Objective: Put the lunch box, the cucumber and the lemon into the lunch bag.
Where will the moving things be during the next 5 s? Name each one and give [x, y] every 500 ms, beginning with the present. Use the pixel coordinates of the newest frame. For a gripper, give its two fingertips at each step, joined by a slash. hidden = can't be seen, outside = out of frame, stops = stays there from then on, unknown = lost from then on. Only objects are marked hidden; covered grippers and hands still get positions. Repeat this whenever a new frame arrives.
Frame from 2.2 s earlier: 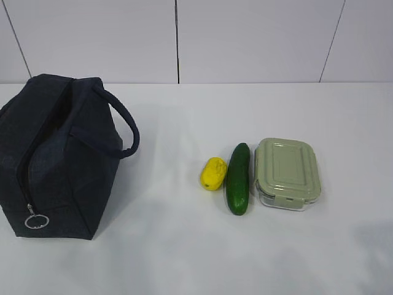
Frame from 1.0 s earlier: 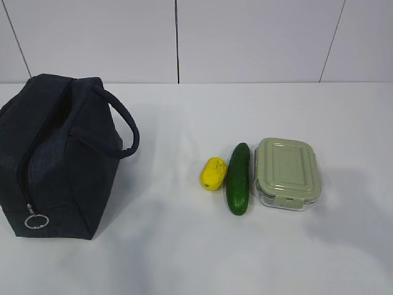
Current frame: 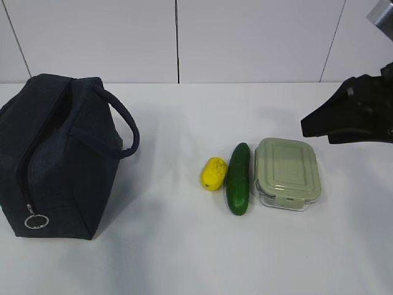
robot's right gripper: [306, 131]/[330, 137] [327, 141]/[339, 157] [324, 172]/[337, 188] [325, 150]/[341, 170] [323, 157]/[341, 176] [313, 158]/[327, 176] [308, 157]/[320, 173] [303, 164]/[315, 181] [302, 158]/[313, 175] [302, 161]/[312, 178] [302, 164]/[312, 179]

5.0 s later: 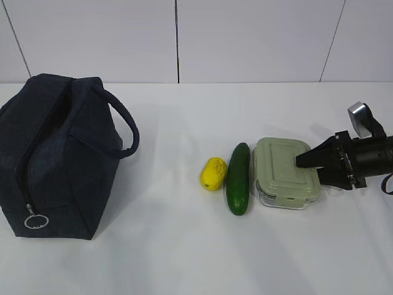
lunch box with green lid: [286, 173] [286, 174] [286, 175] [286, 175] [286, 175] [287, 175] [289, 175] [291, 169] [292, 158] [293, 147] [284, 131]
robot's right gripper: [302, 164]/[312, 179] [303, 166]/[311, 178] [303, 166]/[311, 178] [303, 166]/[311, 178] [303, 167]/[311, 177] [303, 166]/[311, 178] [307, 165]/[315, 176] [308, 165]/[316, 176] [310, 158]/[318, 169] [315, 138]/[324, 150] [300, 125]/[309, 137]

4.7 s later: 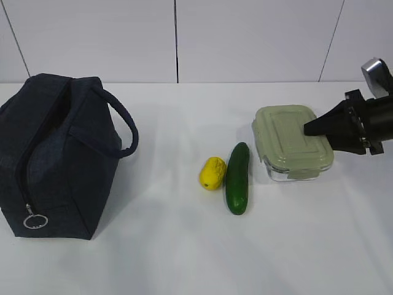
navy lunch bag: [60, 157] [60, 157] [60, 157] [60, 157] [61, 157] [61, 157] [84, 136] [105, 118] [109, 115] [107, 111] [120, 115]
lunch box with green lid: [293, 143] [278, 121] [254, 107] [223, 103] [213, 96] [203, 88] [192, 71] [177, 64] [162, 76] [160, 87] [154, 100]
robot's left gripper: outside outside outside outside outside/[14, 99] [18, 122]/[23, 122] [65, 88]/[65, 88] [89, 82]/[90, 82] [101, 67]/[101, 67] [121, 56]/[121, 56] [145, 53]/[145, 53]
robot's right gripper: [310, 132]/[319, 144] [293, 119]/[302, 131] [274, 94]/[282, 107] [237, 90]/[245, 105] [223, 83]/[231, 99] [222, 77]/[230, 94] [222, 58]/[228, 78] [194, 52]/[200, 75] [193, 68]/[202, 88] [185, 77]/[194, 96] [179, 76]/[190, 93]

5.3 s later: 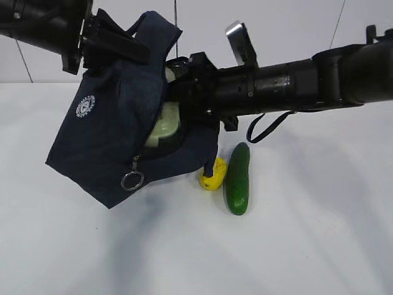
navy lunch bag: [128, 118] [119, 133] [111, 147] [107, 149] [105, 150] [102, 150] [97, 149] [89, 148] stops
lunch box with green lid: [150, 108] [136, 129] [125, 149] [121, 153] [119, 156] [115, 160] [110, 160] [103, 159] stops
robot's left gripper: [149, 61]/[149, 61] [139, 84]/[139, 84] [141, 103]/[141, 103] [137, 108]/[137, 108] [136, 109]/[136, 109] [134, 111]/[134, 111] [110, 106]/[110, 106] [80, 113]/[80, 113] [76, 119]/[76, 119] stops
robot's right gripper: [163, 93]/[175, 108] [145, 113]/[157, 126] [134, 129]/[146, 141] [135, 139]/[147, 151] [132, 139]/[144, 152] [123, 137]/[136, 153] [130, 130]/[142, 146] [135, 118]/[151, 131] [174, 133]/[195, 141] [232, 162]/[258, 165] [234, 165]/[260, 168]

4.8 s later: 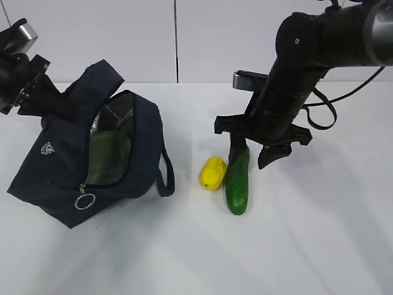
navy lunch bag: [88, 149] [88, 149] [88, 149] [88, 149] [88, 149] [89, 149] [91, 144] [91, 141] stops
lunch box with green lid: [101, 160] [101, 160] [101, 160] [101, 160] [101, 160] [103, 159] [105, 156] [106, 154] stops
green cucumber: [238, 179] [238, 179] [238, 179] [241, 179] [241, 179] [245, 177] [212, 140] [163, 116] [120, 119] [120, 123] [121, 123]
robot's left gripper: [76, 118]/[76, 118] [76, 118]/[76, 118] [76, 118]/[76, 118] [76, 118]/[76, 118] [76, 117]/[76, 117] [76, 117]/[76, 117] [87, 102]/[87, 102] [91, 94]/[91, 94] stops
robot's right gripper: [235, 161]/[261, 165] [233, 166]/[258, 169] [233, 178]/[258, 181] [231, 176]/[255, 180] [232, 183]/[254, 185] [237, 185]/[257, 187] [218, 142]/[237, 144] [153, 98]/[170, 108] [113, 115]/[129, 127] [114, 117]/[129, 130] [112, 115]/[132, 131]

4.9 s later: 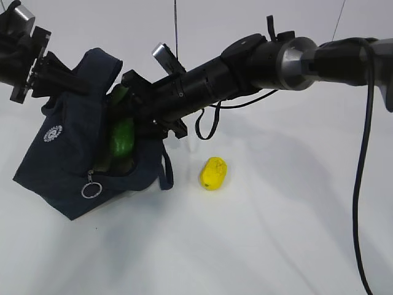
navy lunch bag: [91, 140] [91, 140] [91, 141] [87, 141] stops
lunch box with green lid: [106, 152] [106, 152] [105, 153] [99, 151] [96, 151] stops
green cucumber: [121, 122] [119, 129] [122, 134] [119, 133] stops
yellow lemon: [213, 173] [213, 173] [213, 173] [213, 173] [213, 173] [213, 173] [213, 173] [213, 173] [213, 173] [212, 173] [196, 162]
robot's left gripper: [90, 92]/[90, 92] [90, 92]/[90, 92] [85, 102]/[85, 102] [73, 102]/[73, 102] [68, 103]/[68, 103] [66, 106]/[66, 106] stops
robot's right gripper: [113, 115]/[131, 130] [106, 121]/[127, 138] [111, 121]/[132, 134] [171, 124]/[197, 130] [200, 137]/[227, 144] [206, 160]/[232, 165] [204, 163]/[229, 168] [204, 167]/[228, 172] [204, 169]/[228, 174] [206, 169]/[227, 173] [185, 148]/[204, 152]

